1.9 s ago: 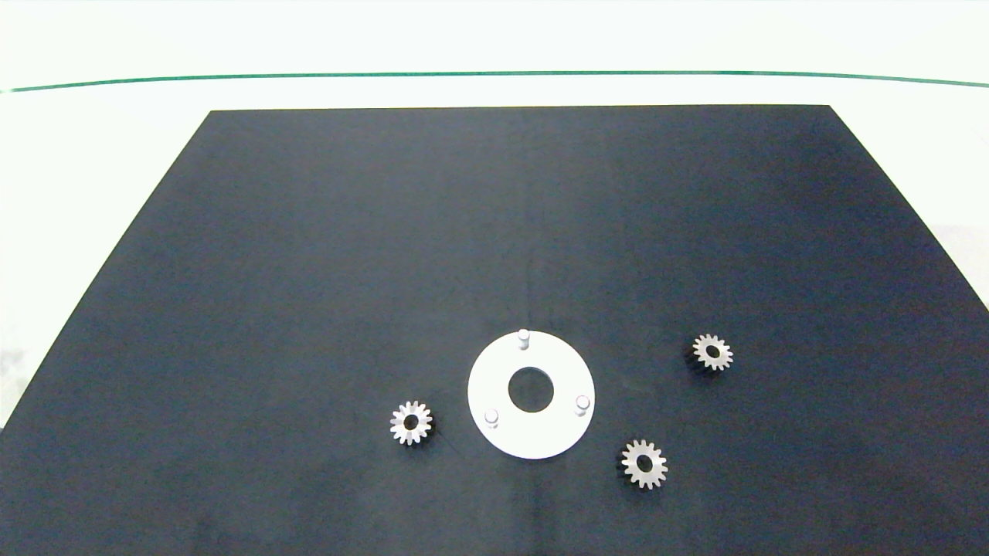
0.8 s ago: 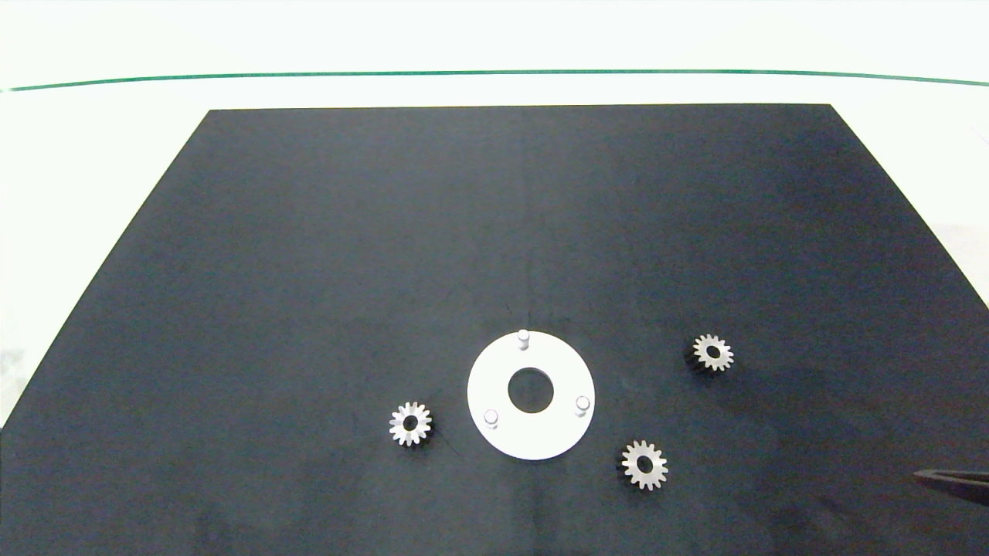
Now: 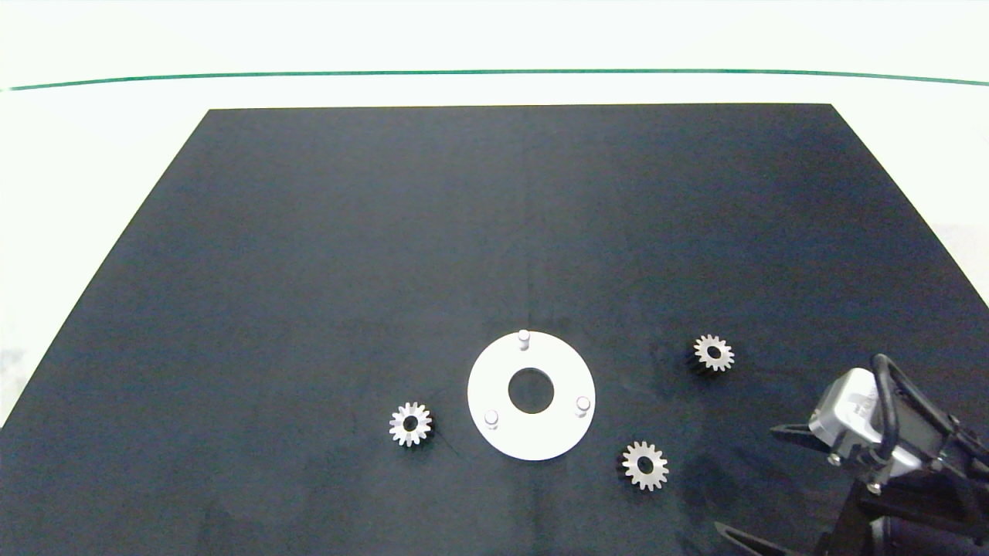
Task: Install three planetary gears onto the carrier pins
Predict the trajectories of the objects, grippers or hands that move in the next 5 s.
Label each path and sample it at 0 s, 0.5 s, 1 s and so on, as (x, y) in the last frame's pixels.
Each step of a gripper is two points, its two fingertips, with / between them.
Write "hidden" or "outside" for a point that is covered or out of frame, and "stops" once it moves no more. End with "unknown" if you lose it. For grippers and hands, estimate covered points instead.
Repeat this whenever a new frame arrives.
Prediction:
robot's right gripper: (726, 522)/(781, 431) (662, 520)/(714, 433) (634, 522)/(679, 447) (625, 500)/(663, 443) (626, 486)/(656, 443) (621, 474)/(643, 445) (628, 466)/(641, 447) (639, 432)/(648, 420) (608, 436)/(670, 365) (618, 463)/(678, 388) (617, 484)/(671, 409)

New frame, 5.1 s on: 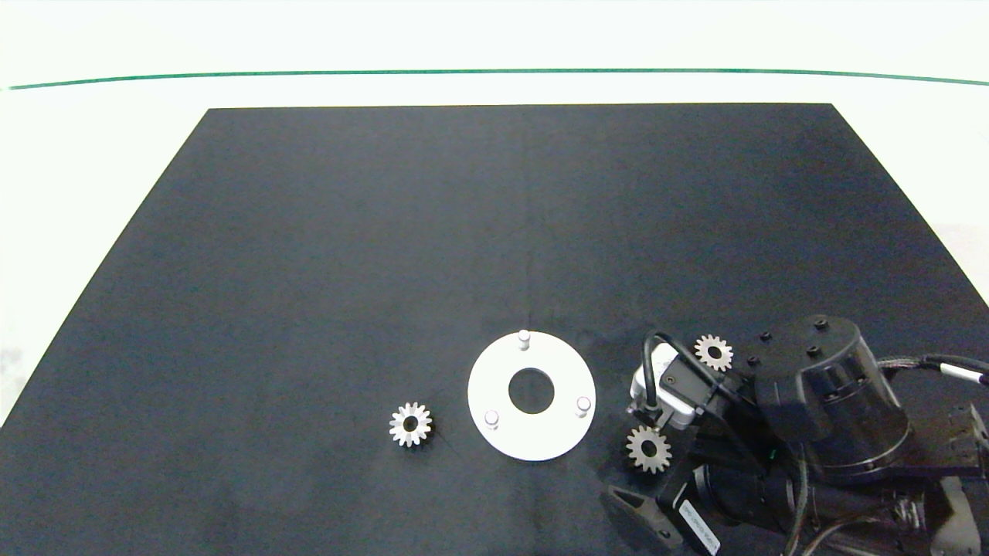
small metal gear: (647, 449) (647, 449) (647, 449) (647, 449) (647, 448) (646, 441) (645, 433) (641, 419) (614, 396) (596, 401) (591, 402)
robot's right gripper: (618, 483)/(670, 412) (624, 478)/(666, 421) (629, 464)/(664, 421) (627, 457)/(652, 426) (631, 452)/(648, 431) (637, 446)/(645, 437) (641, 444)/(645, 439) (632, 413)/(635, 409) (602, 388)/(606, 383) (586, 393)/(589, 388) (581, 397)/(584, 392)

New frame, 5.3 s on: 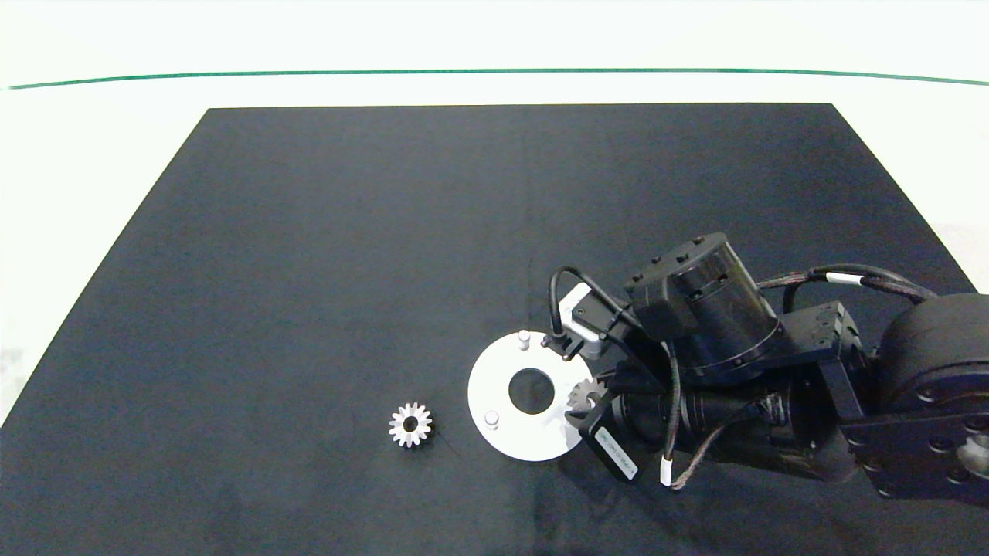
robot's right gripper: (584, 395)/(588, 391) (579, 390)/(583, 386) (574, 386)/(577, 382) (574, 388)/(578, 384) (575, 388)/(579, 384) (573, 386)/(576, 382) (542, 418)/(602, 352) (544, 417)/(605, 350) (693, 363)/(770, 311) (741, 378)/(819, 345) (697, 368)/(770, 340)

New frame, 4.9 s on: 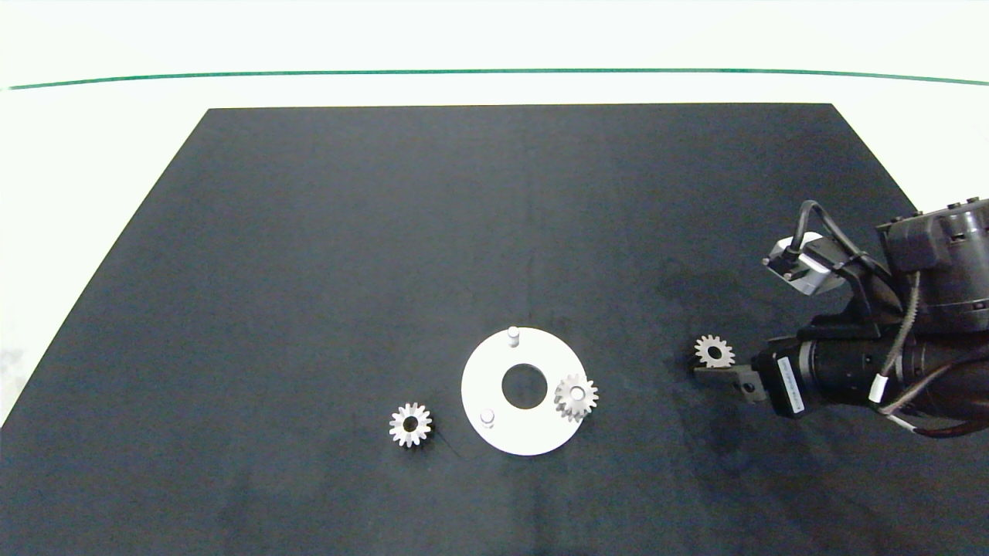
small metal gear: (711, 355) (711, 355) (711, 355) (711, 355) (710, 355) (708, 357) (708, 357) (706, 353) (678, 313) (575, 312) (529, 327)
robot's right gripper: (701, 369)/(775, 339) (679, 363)/(746, 337) (679, 363)/(734, 341) (684, 361)/(729, 343) (692, 359)/(726, 345) (697, 358)/(720, 348) (703, 355)/(716, 350) (707, 357)/(717, 353) (677, 297)/(687, 290) (563, 314)/(573, 306) (510, 330)/(520, 321)

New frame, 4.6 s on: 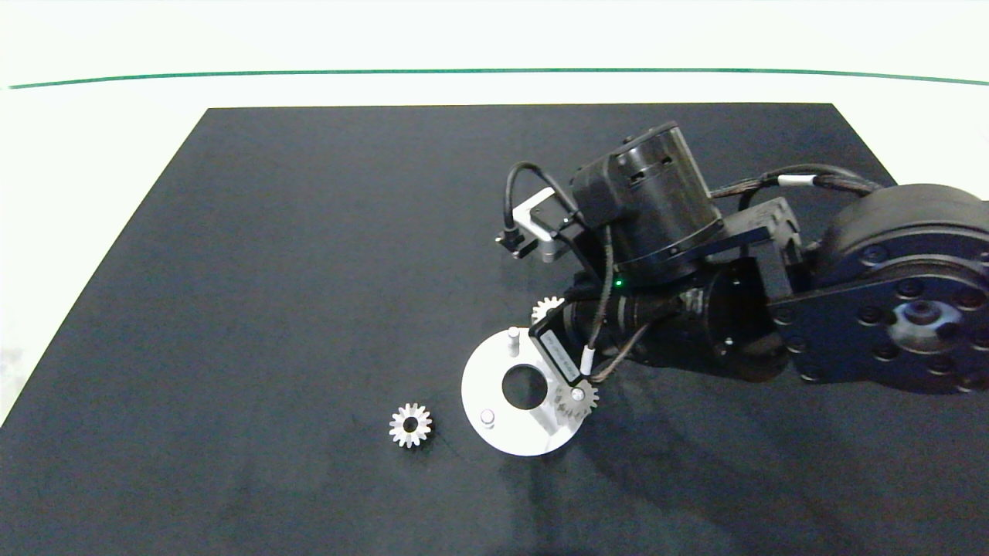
small metal gear: (552, 318) (524, 330) (514, 329) (513, 325) (513, 327) stops
robot's left gripper: outside outside outside outside outside outside outside outside outside (83, 495)/outside (215, 448)/(290, 528)
robot's right gripper: (545, 316)/(555, 308) (510, 331)/(519, 323) (514, 326)/(523, 318) (511, 321)/(520, 313) (510, 324)/(519, 316) (510, 324)/(519, 317) (482, 348)/(549, 293) (551, 306)/(634, 254) (978, 395)/outside outside outside

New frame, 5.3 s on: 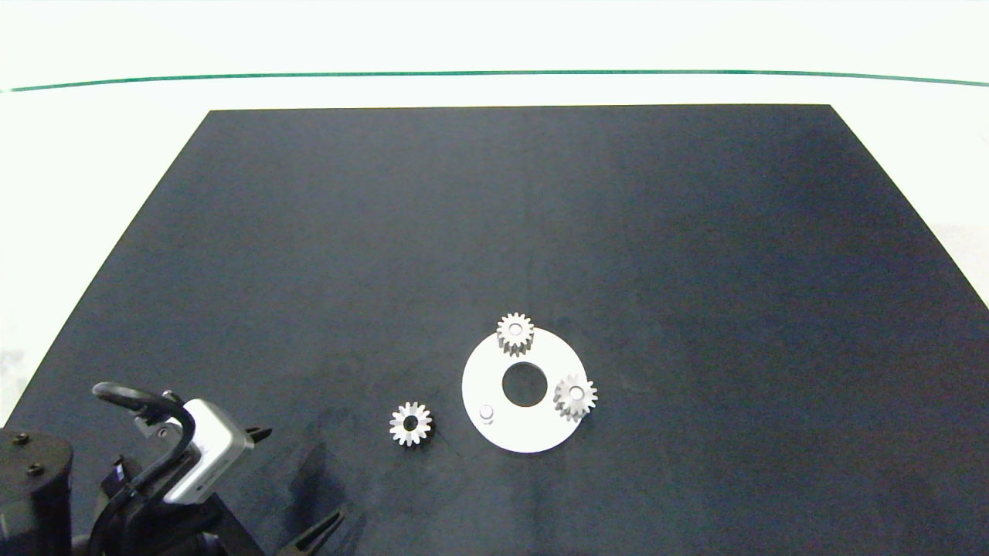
robot's left gripper: (268, 445)/(336, 524) (325, 418)/(395, 493) (365, 430)/(432, 507) (390, 406)/(458, 476) (398, 412)/(459, 475) (401, 416)/(451, 467) (406, 419)/(446, 460) (409, 423)/(438, 453) (414, 429)/(433, 449) (420, 435)/(429, 444) (424, 436)/(428, 440)

